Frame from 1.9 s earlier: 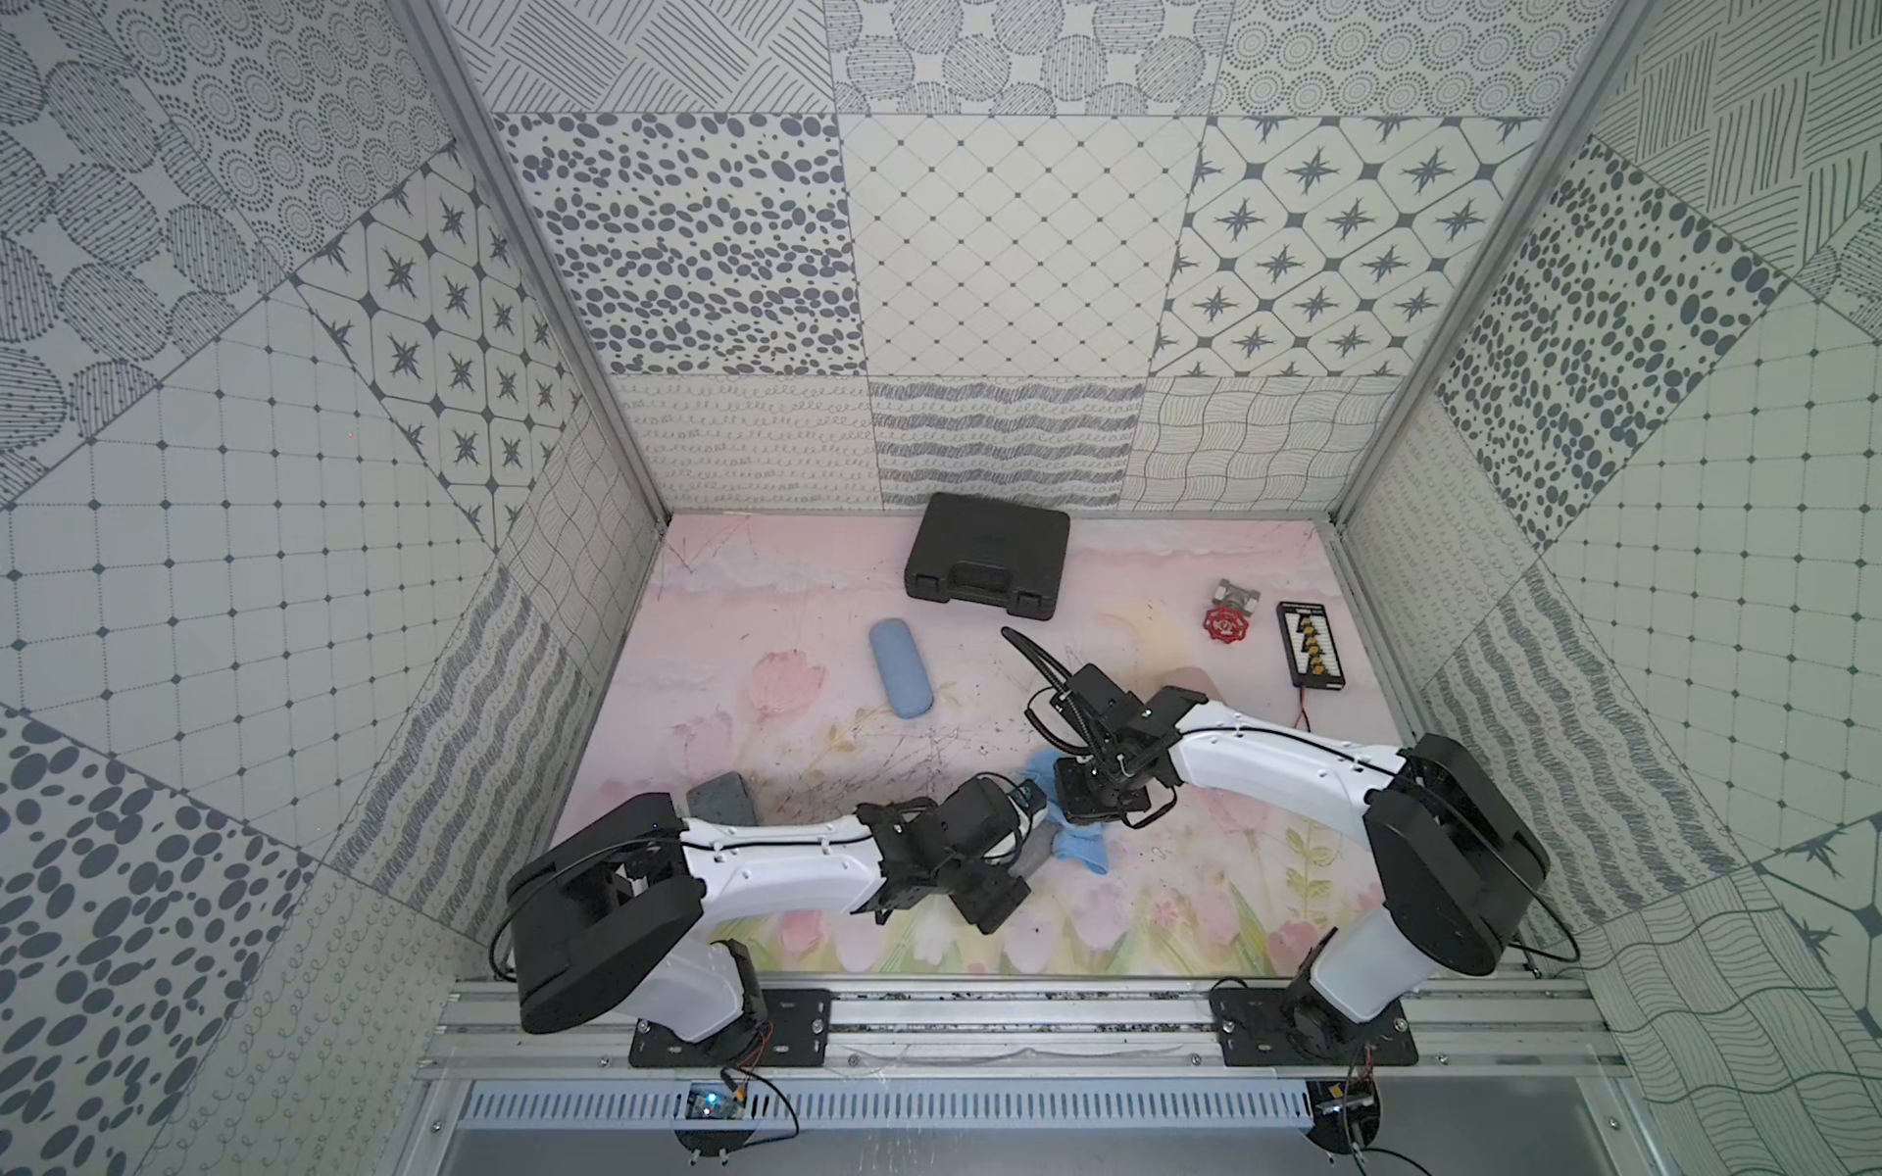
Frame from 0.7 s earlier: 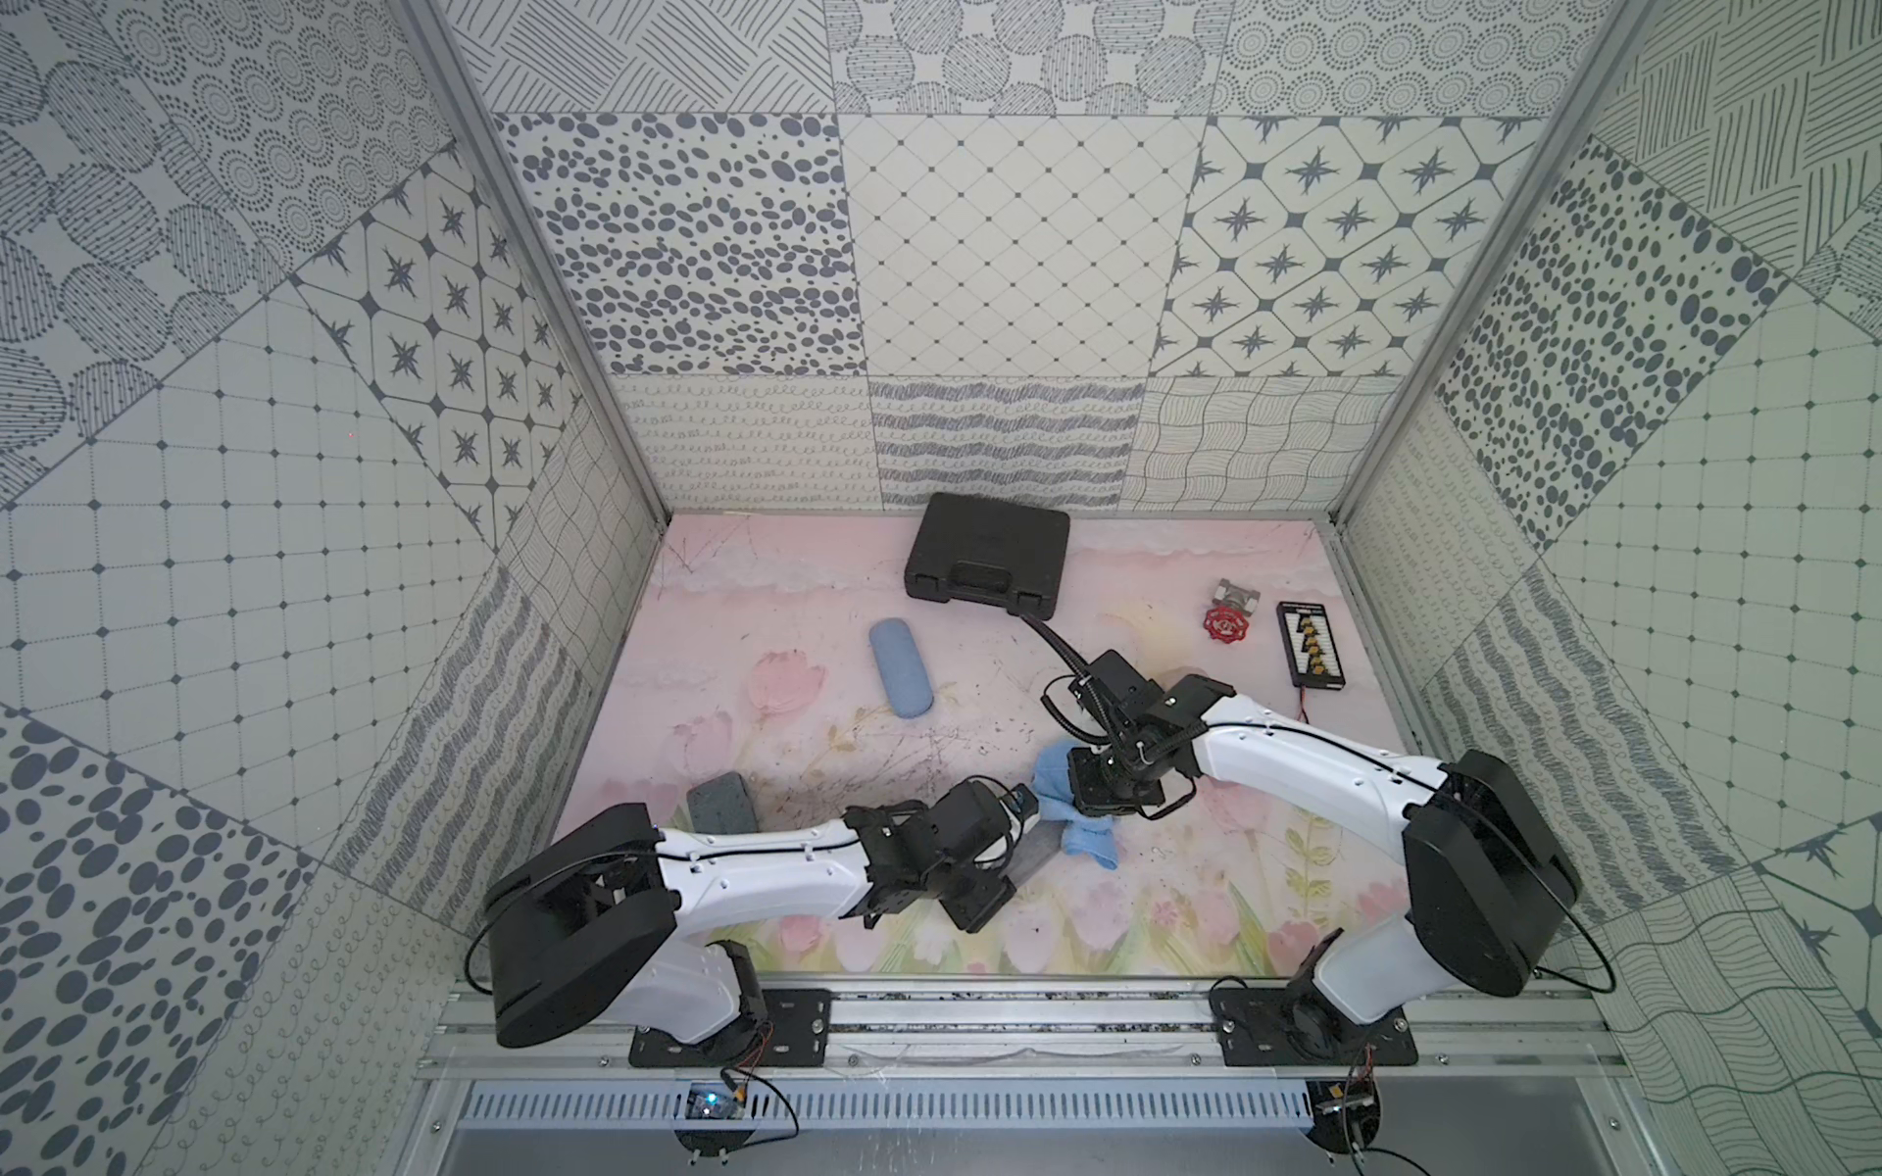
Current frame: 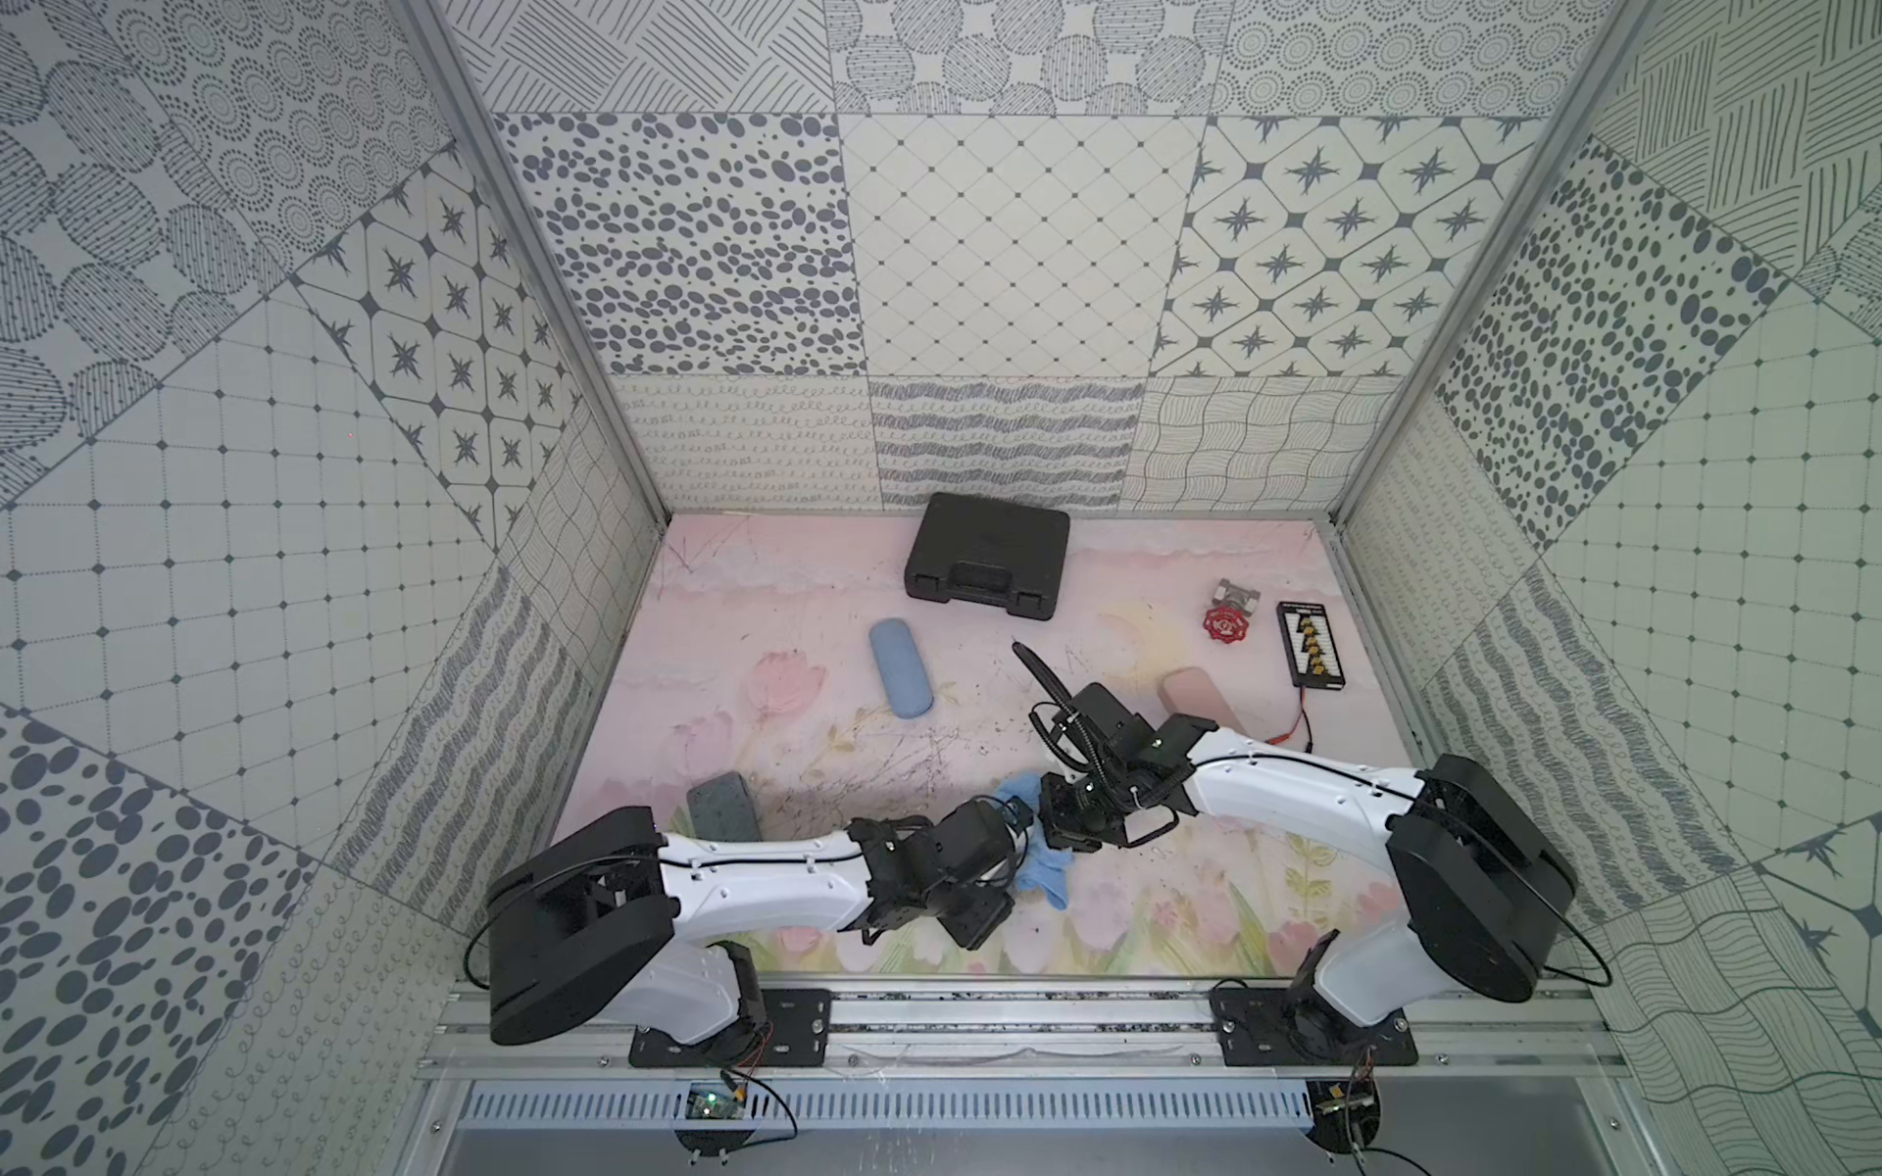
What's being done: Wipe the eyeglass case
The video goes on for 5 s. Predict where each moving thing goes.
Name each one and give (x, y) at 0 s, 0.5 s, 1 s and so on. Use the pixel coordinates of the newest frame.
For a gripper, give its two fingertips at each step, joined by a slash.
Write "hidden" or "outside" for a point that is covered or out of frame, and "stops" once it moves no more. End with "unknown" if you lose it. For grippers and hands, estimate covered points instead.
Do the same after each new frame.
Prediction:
grey eyeglass case: (1017, 853) (1020, 850) (1031, 839) (1039, 833) (1039, 833) (1056, 836) (1069, 836) (1058, 822) (1052, 810) stops
blue cloth: (1035, 835) (1042, 828) (1059, 826) (1101, 805) (1051, 817) (996, 799) (1028, 780) (1099, 794) (1094, 834) (1069, 851) (1073, 814)
robot's left gripper: (973, 876)/(1006, 914) (972, 874)/(1006, 912) (991, 855)/(1024, 892) (992, 845)/(1025, 881) (993, 847)/(1026, 883) (1012, 850)/(1040, 894) (1011, 852)/(1040, 895) (1000, 845)/(1033, 881) (1005, 847)/(1043, 877) stops
robot's right gripper: (1030, 844)/(1039, 846) (1029, 848)/(1038, 849) (1098, 811)/(1108, 810) (1115, 818)/(1125, 819) (1083, 833)/(1092, 834) (1026, 759)/(1035, 757) (1066, 787)/(1074, 788) (1109, 809)/(1118, 808) (1075, 843)/(1084, 843) (1050, 865)/(1057, 867) (1067, 813)/(1075, 815)

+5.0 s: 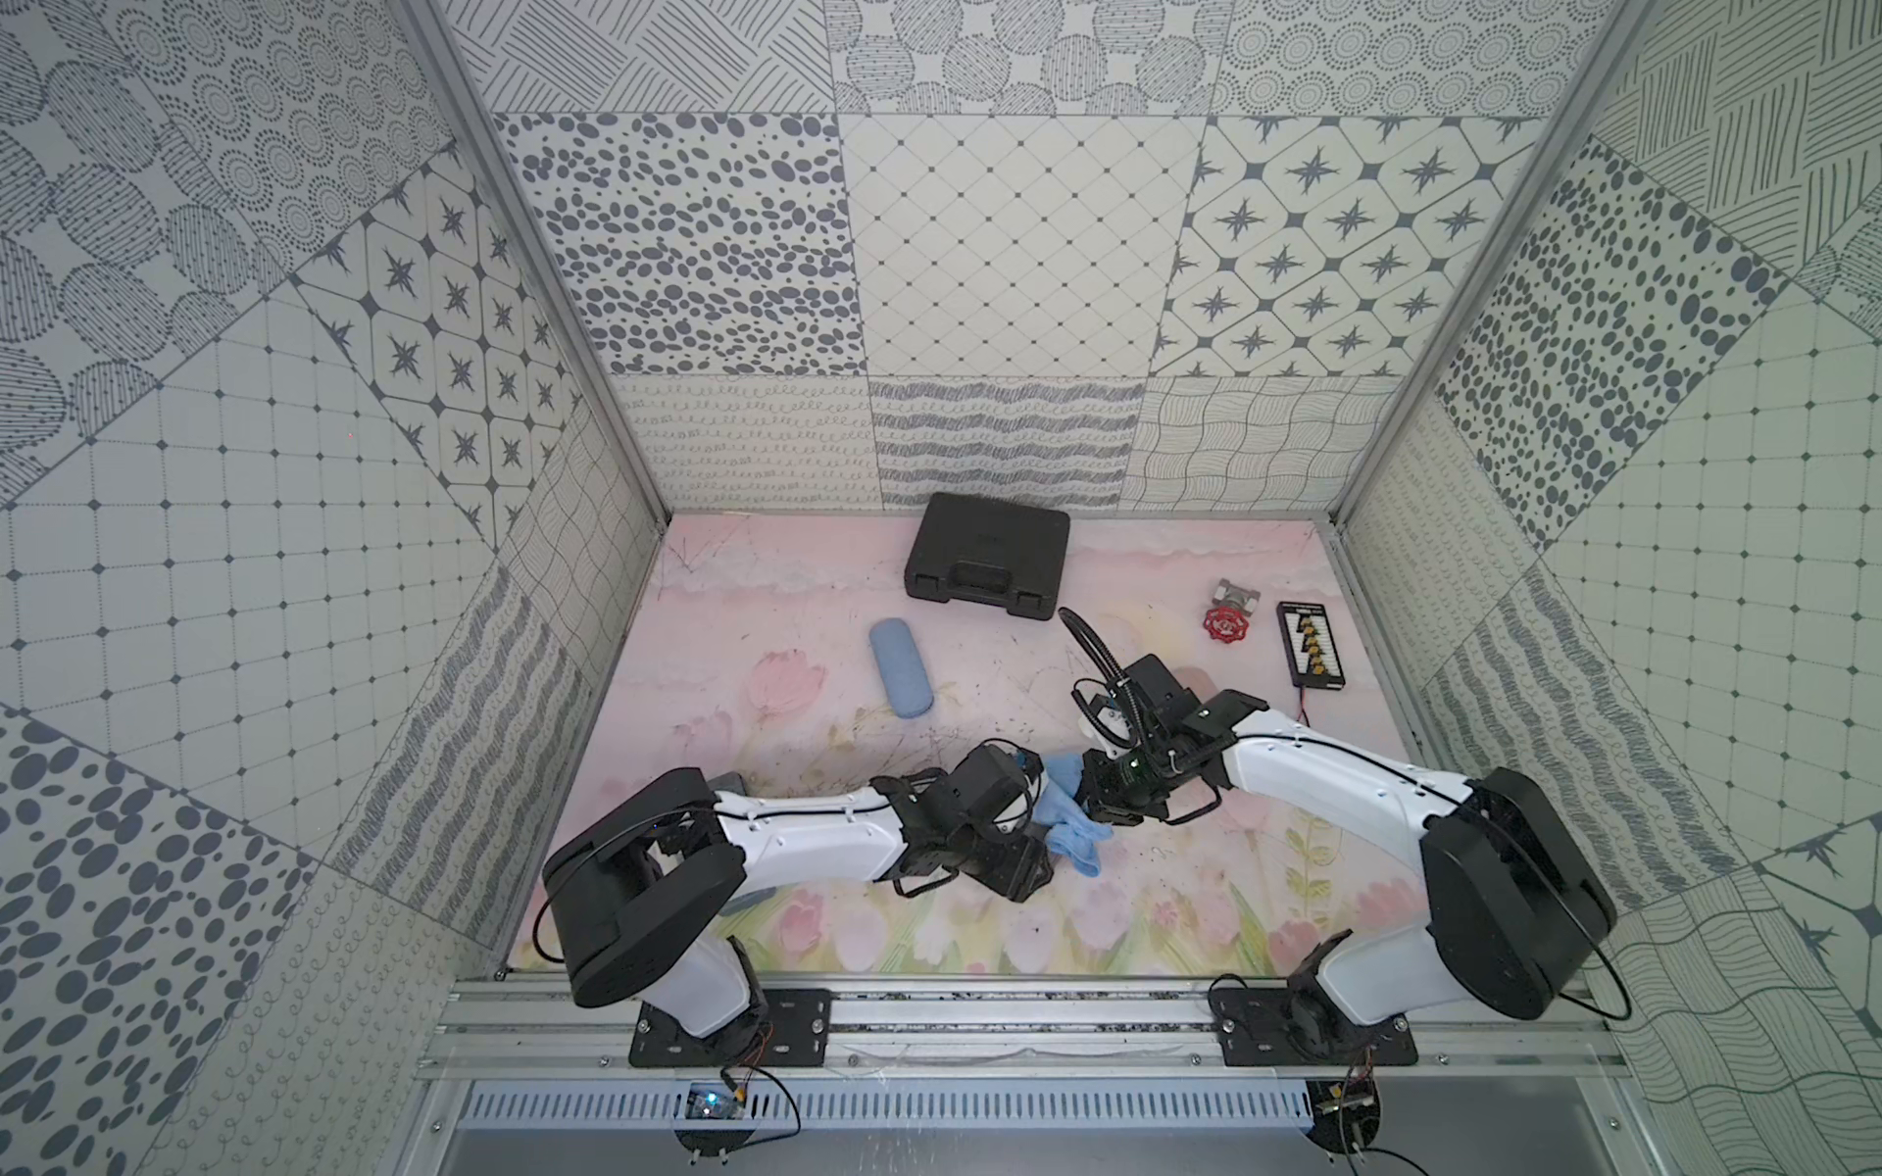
grey eyeglass case: (1044, 806) (1041, 803) (1039, 796) (1038, 780) (1085, 771) (1136, 769) (1154, 770) (1152, 770) (1155, 767) stops
blue cloth: (1073, 811) (1110, 811) (1066, 861) (1093, 777) (1161, 741) (1206, 732) (1173, 750) (1100, 764) (1075, 754) (1080, 771) (1084, 772)
robot's left gripper: (1011, 856)/(1049, 876) (1008, 850)/(1043, 853) (1019, 835)/(1049, 826) (1022, 821)/(1051, 810) (1067, 802)/(1106, 796) (1113, 794)/(1180, 786) (1076, 775)/(1148, 772) (922, 717)/(986, 713) (878, 717)/(935, 711) (854, 719)/(912, 710) (852, 721)/(910, 711)
robot's right gripper: (1072, 815)/(1080, 816) (1136, 801)/(1146, 801) (1050, 840)/(1059, 839) (1061, 799)/(1066, 800) (1204, 740)/(1212, 745) (1208, 738)/(1216, 742) (1200, 745)/(1209, 749) (1077, 790)/(1086, 791) (1089, 746)/(1098, 747) (1096, 790)/(1105, 790) (1111, 794)/(1119, 794)

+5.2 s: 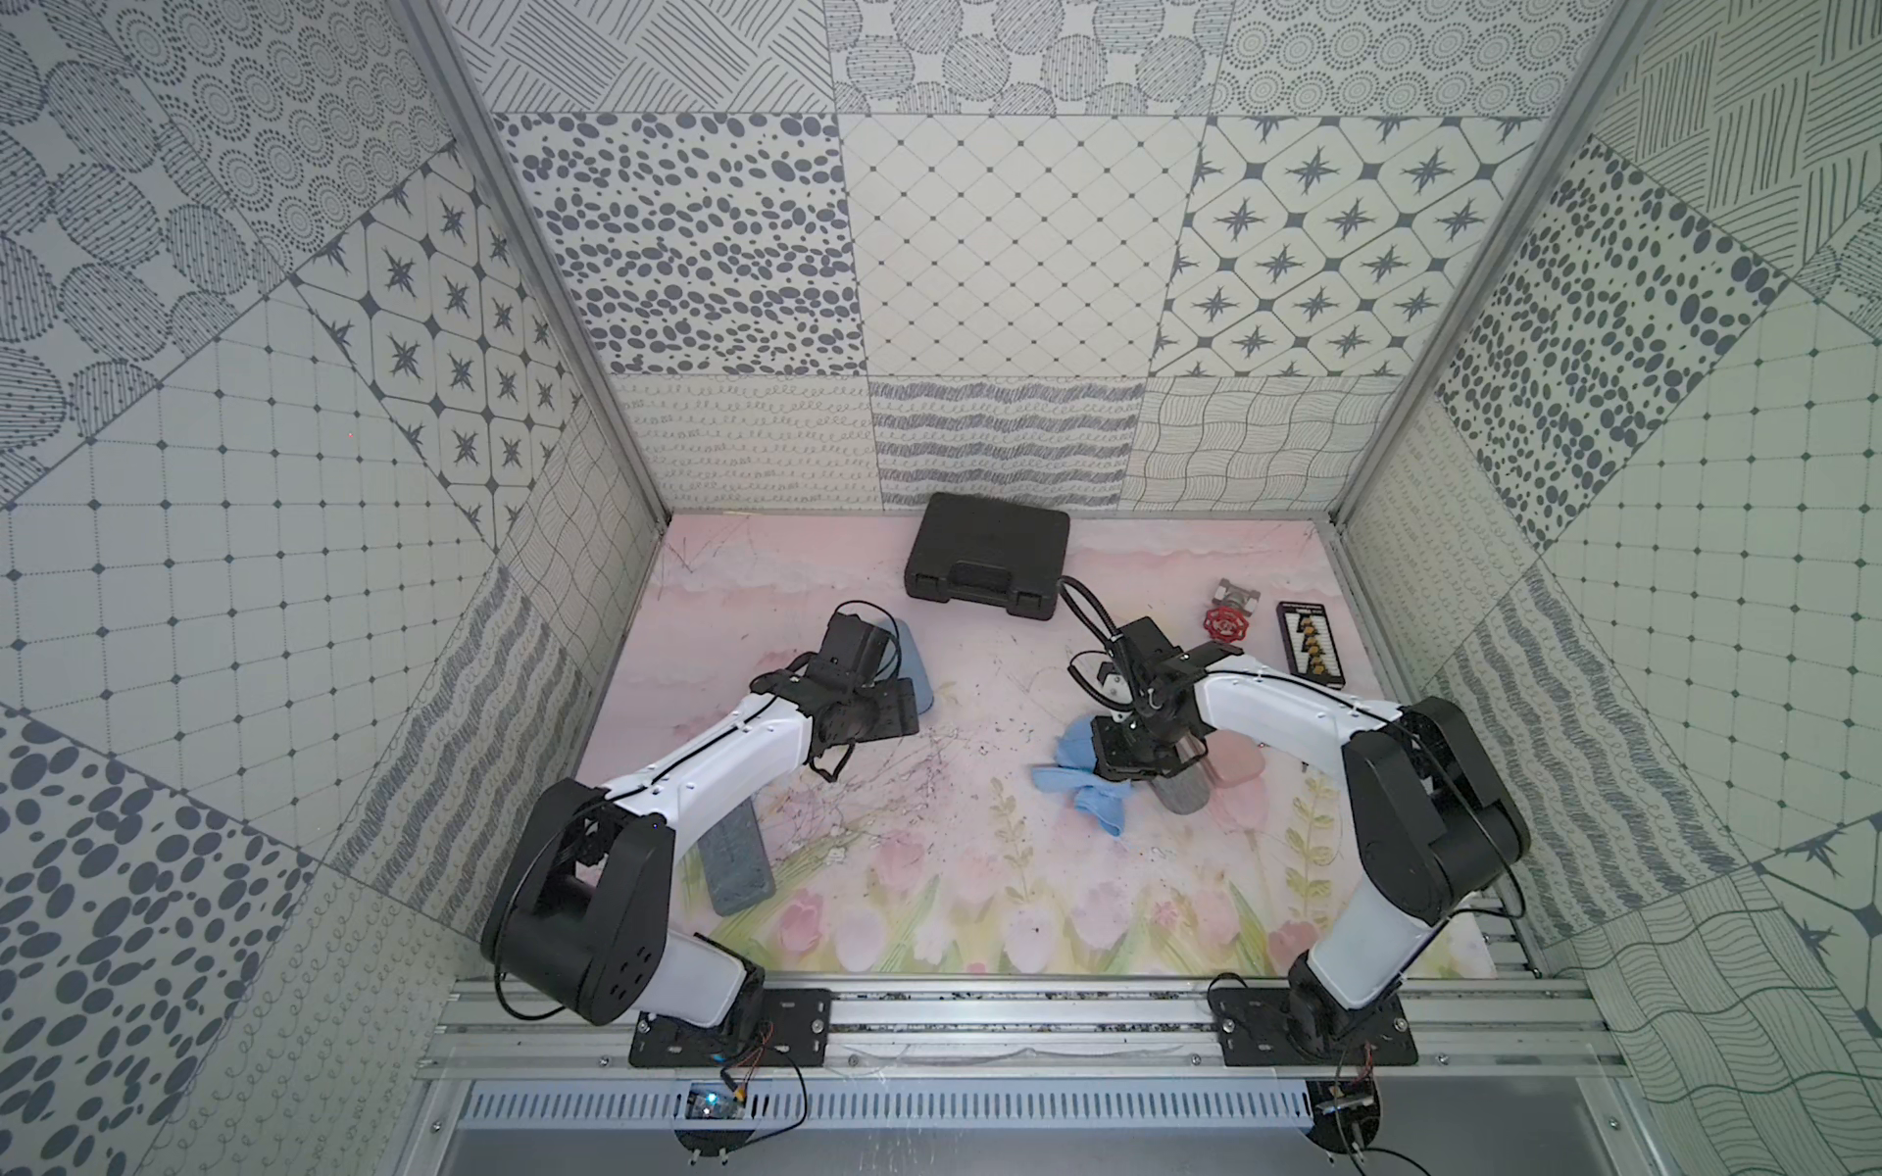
blue eyeglass case: (909, 667) (906, 667) (908, 671) (915, 689) (959, 753) (988, 814) (998, 839) (996, 840) (994, 840) (997, 838) (1009, 826)
blue cloth: (1085, 773) (1097, 764) (1096, 765) (1095, 766) (1095, 762) (1088, 764) (1069, 778) (1042, 800) (1023, 815) (1035, 803) (1091, 797)
robot's left gripper: (850, 720)/(910, 710) (867, 702)/(932, 690) (886, 683)/(930, 677) (885, 694)/(927, 691) (947, 778)/(989, 793) (965, 857)/(1011, 900) (951, 872)/(995, 914) (954, 859)/(989, 893) stops
robot's right gripper: (1097, 777)/(1105, 778) (1108, 770)/(1116, 771) (1105, 772)/(1113, 774) (1106, 771)/(1114, 772) (1103, 768)/(1111, 769) (1103, 769)/(1112, 770) (1065, 802)/(1074, 802) (1063, 813)/(1072, 812) (1017, 827)/(1026, 825) (1043, 797)/(1052, 794) (1094, 784)/(1103, 781)

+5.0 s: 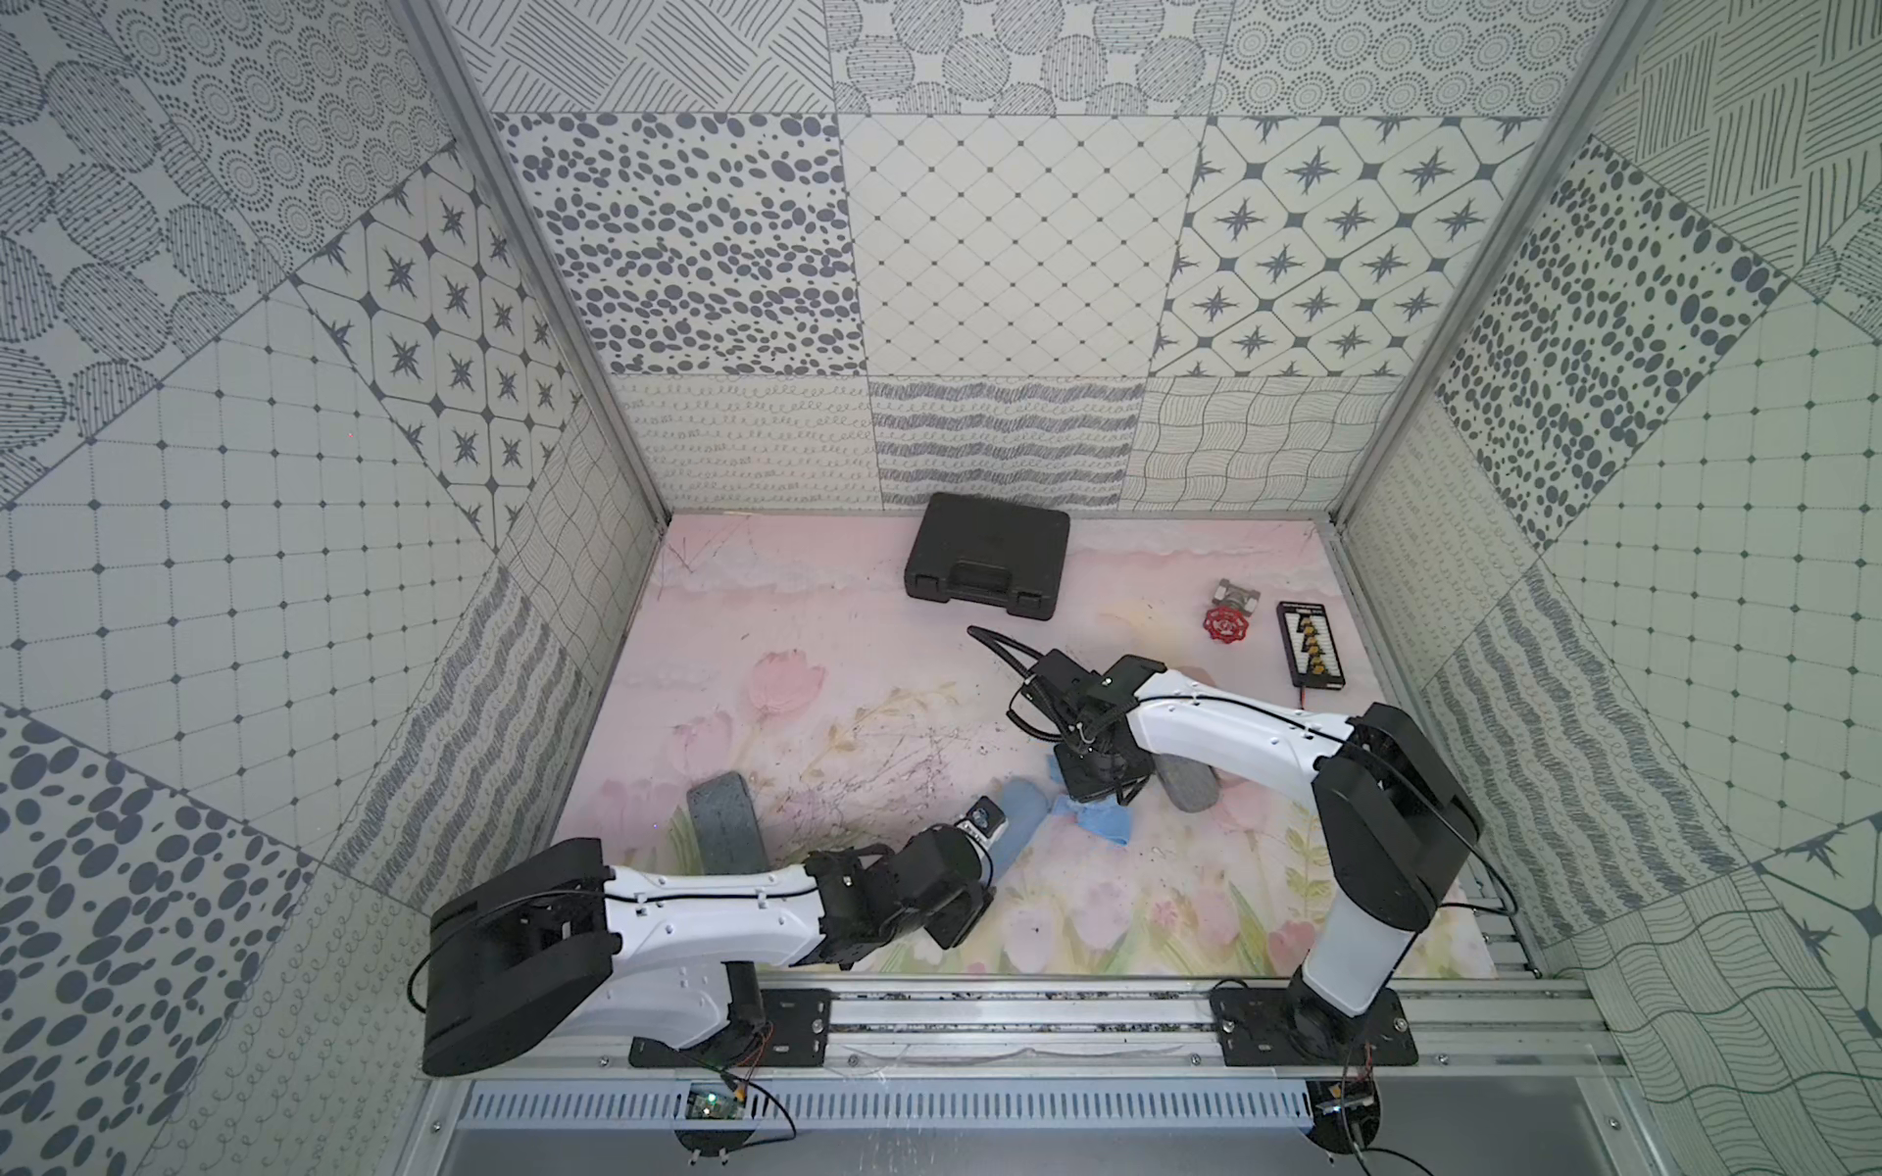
blue cloth: (1091, 797) (1003, 808) (1045, 800) (1039, 806) (967, 790) (1054, 771) (1076, 803) (1074, 791) (1071, 779) (1038, 817) (1023, 815)
robot's right gripper: (1094, 785)/(1103, 782) (1012, 813)/(1021, 811) (1046, 800)/(1055, 797) (1082, 779)/(1091, 777) (947, 822)/(955, 817) (1081, 777)/(1090, 776) (1077, 814)/(1086, 812) (1027, 869)/(1036, 868) (1068, 766)/(1075, 769) (1040, 817)/(1049, 816) (1041, 796)/(1050, 794)

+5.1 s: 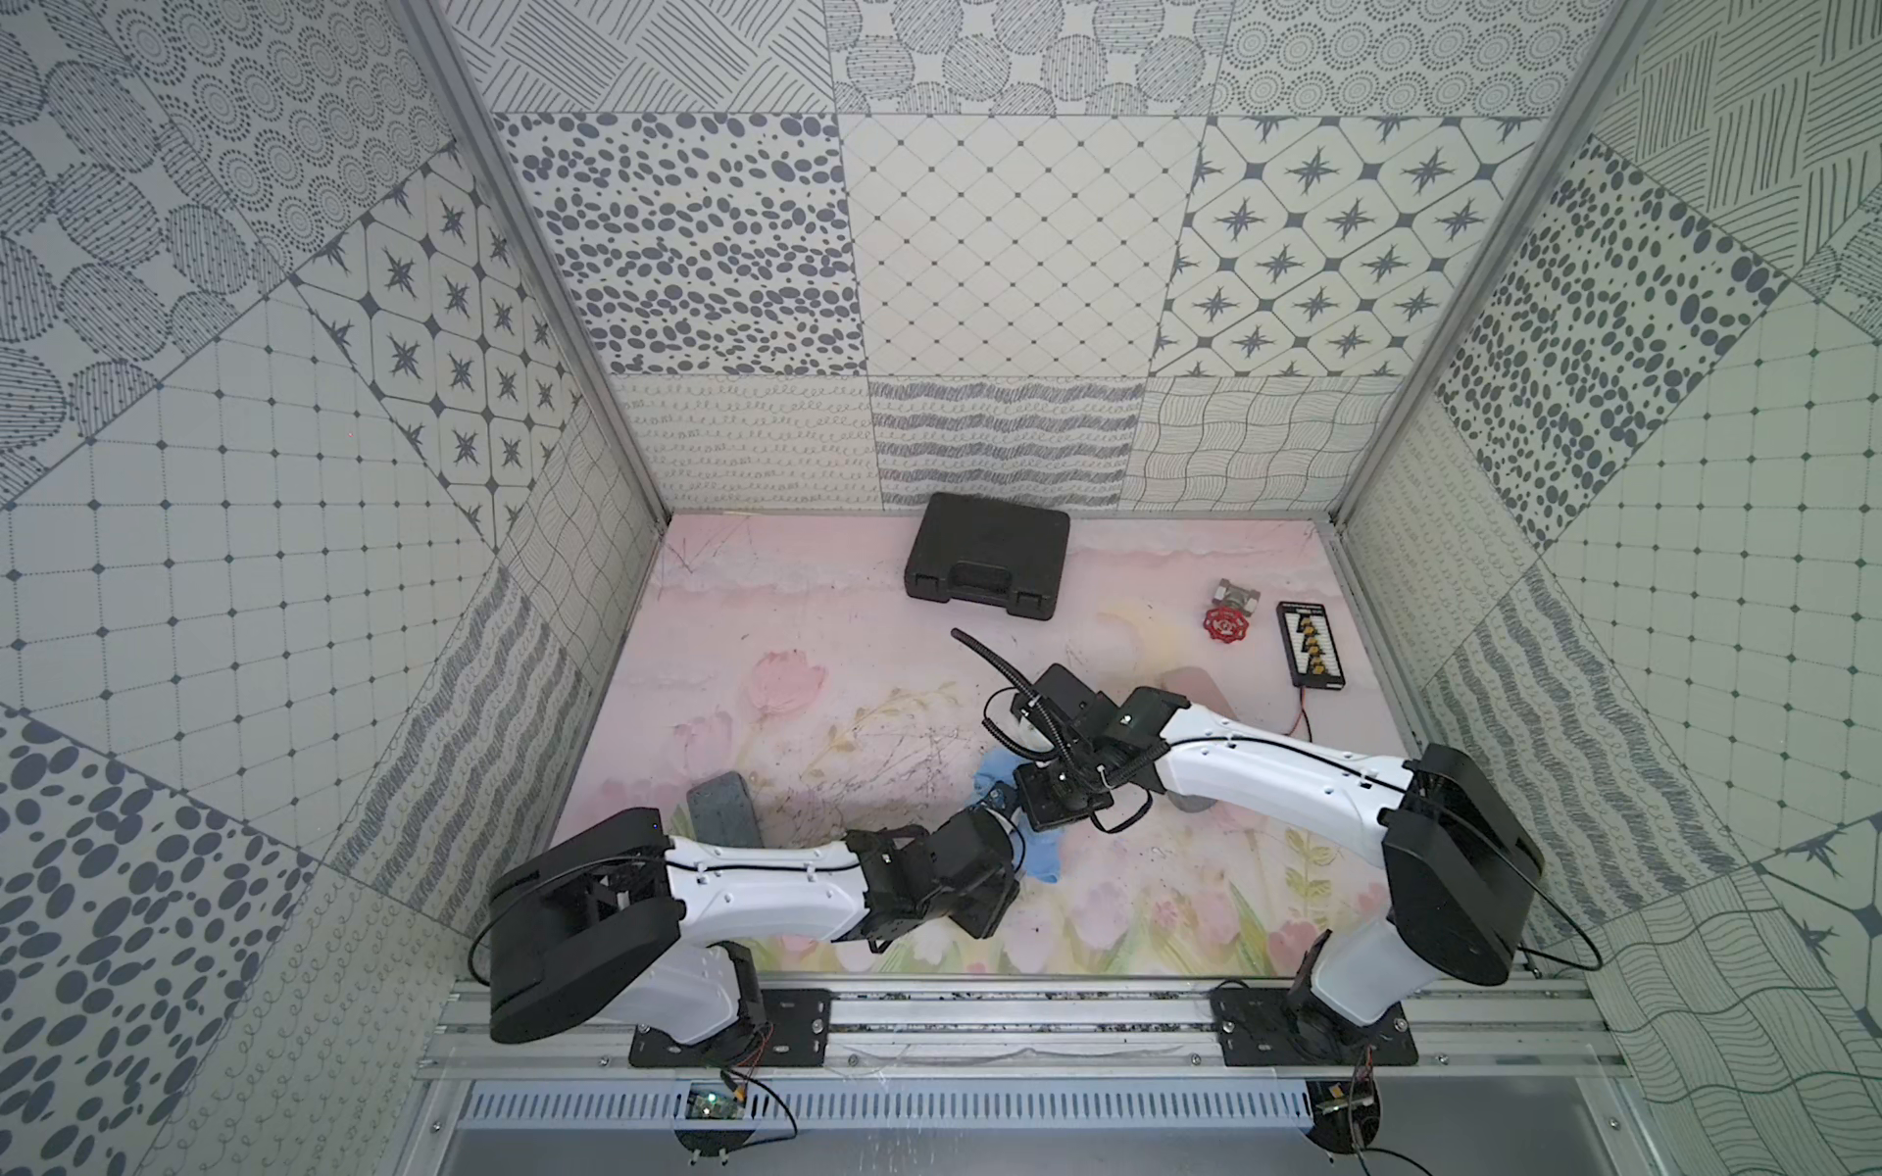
blue cloth: (1020, 814) (1047, 805) (1074, 796) (1079, 793) (1047, 801) (1063, 792) (1107, 801) (1088, 820) (1055, 770) (1082, 776) (1100, 799)
robot's left gripper: (976, 863)/(1014, 892) (973, 861)/(1011, 891) (973, 861)/(1010, 891) (973, 861)/(1010, 891) (973, 860)/(1010, 890) (974, 859)/(1012, 889) (967, 860)/(1012, 892) (971, 875)/(1021, 910) (1005, 876)/(1054, 913) (994, 844)/(1048, 889) (957, 847)/(1011, 895)
robot's right gripper: (1023, 816)/(1032, 814) (1088, 774)/(1097, 771) (1056, 811)/(1065, 810) (1048, 793)/(1057, 791) (1105, 772)/(1114, 771) (1059, 815)/(1068, 814) (1124, 794)/(1134, 792) (1100, 821)/(1110, 820) (1043, 763)/(1052, 761) (1105, 747)/(1114, 746) (1099, 807)/(1108, 805)

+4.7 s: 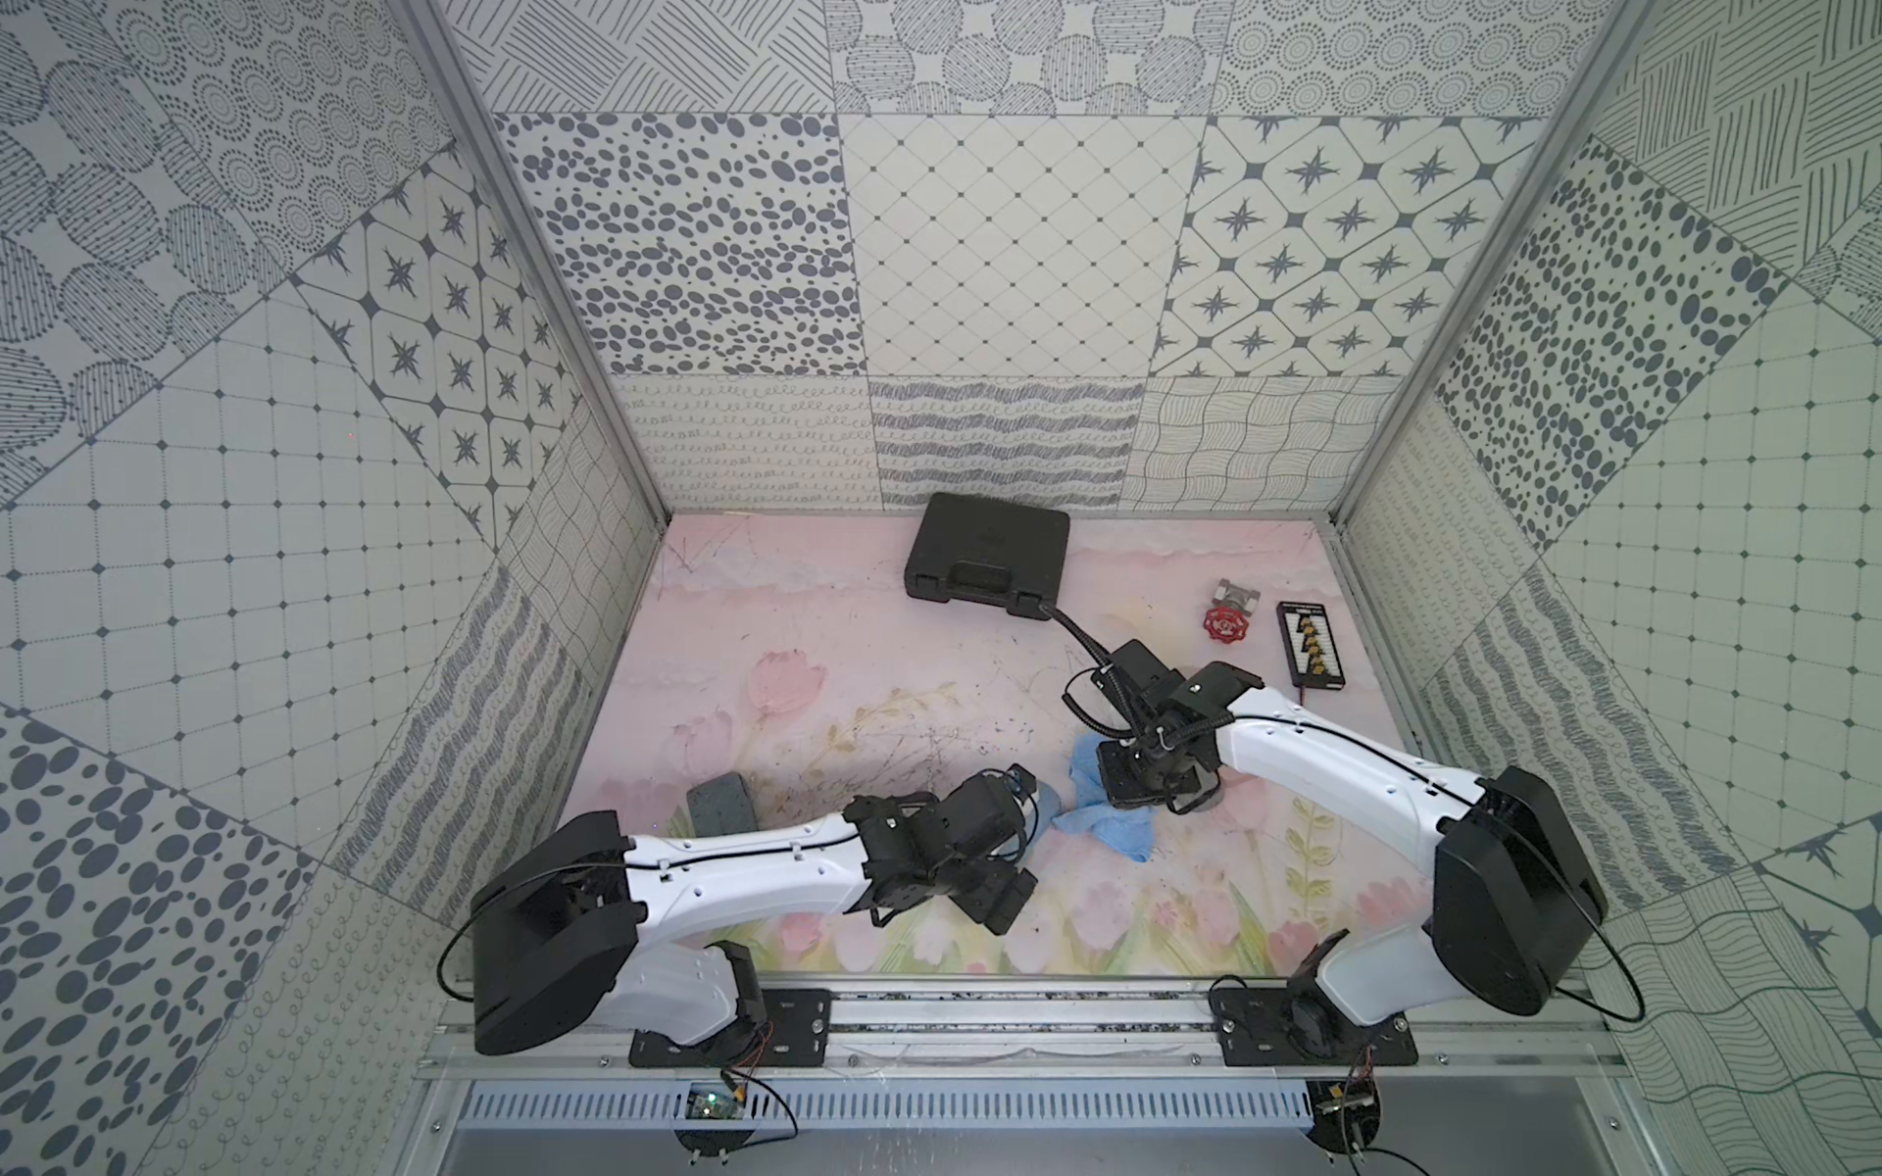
blue cloth: (1103, 800) (1097, 798) (1091, 797) (1073, 799) (1053, 804) (1035, 807) (1022, 802) (1044, 795) (1086, 788) (1091, 780) (1073, 773)
robot's left gripper: (973, 846)/(1028, 893) (953, 859)/(999, 902) stops
robot's right gripper: (1115, 797)/(1124, 796) (1097, 800)/(1106, 799) (1099, 794)/(1109, 793) (1042, 809)/(1051, 808) (1090, 789)/(1099, 787) (1032, 825)/(1041, 823) (1041, 783)/(1051, 781) (1099, 781)/(1109, 779) (1025, 823)/(1034, 822) (1039, 786)/(1048, 784) (1081, 751)/(1091, 751)

